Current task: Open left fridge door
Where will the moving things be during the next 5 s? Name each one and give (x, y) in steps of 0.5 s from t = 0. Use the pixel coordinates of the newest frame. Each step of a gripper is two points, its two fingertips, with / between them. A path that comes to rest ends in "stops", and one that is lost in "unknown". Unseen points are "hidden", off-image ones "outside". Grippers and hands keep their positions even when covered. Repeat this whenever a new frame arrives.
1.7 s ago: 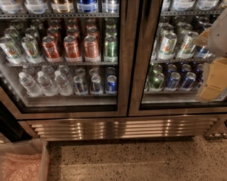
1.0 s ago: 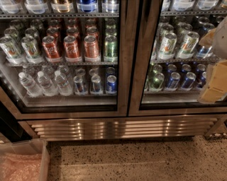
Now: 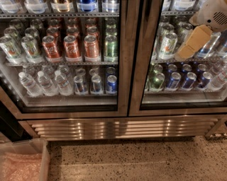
robot gripper with yellow fingers: (178, 58)/(190, 21) (177, 54)/(191, 17) (169, 59)/(176, 22) (157, 65)/(157, 29) (148, 68)/(145, 33) (141, 67)/(136, 33) (140, 60)/(135, 27) (140, 57)/(136, 21) (140, 56)/(136, 20) (140, 55)/(136, 19) (135, 58)/(135, 23)

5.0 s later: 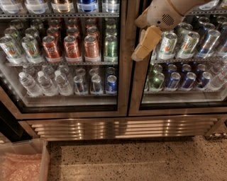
robot gripper with yellow fingers: (135, 58)/(135, 23) (134, 58)/(136, 24) (133, 56)/(136, 23) (132, 53)/(136, 19) (132, 51)/(136, 15) (131, 48)/(137, 11) (130, 46)/(137, 10) (129, 46)/(136, 10) (127, 46)/(135, 10) (124, 46)/(135, 9) (121, 46)/(135, 9)

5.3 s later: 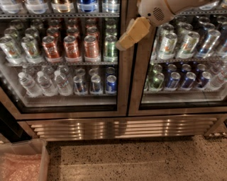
robot gripper with yellow fingers: (119, 46)/(135, 9) (117, 47)/(132, 10) (117, 41)/(132, 11) (118, 33)/(131, 14) (122, 25)/(130, 16) (123, 24)/(130, 16) (124, 23)/(131, 15) (125, 22)/(131, 14) stops

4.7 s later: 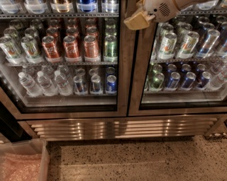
steel-framed glass fridge door: (66, 58) (66, 59) (66, 59) (66, 60) (66, 60) (66, 61) (67, 61) (67, 62) (67, 64) stops
robot gripper with yellow fingers: (125, 21)/(132, 14) (124, 21)/(131, 14) (124, 21)/(131, 14) (124, 21)/(131, 14) (123, 21)/(131, 14) (122, 27)/(128, 18) (120, 34)/(126, 22) (119, 41)/(126, 25) (118, 43)/(126, 26) (119, 43)/(127, 23) (125, 42)/(135, 13)

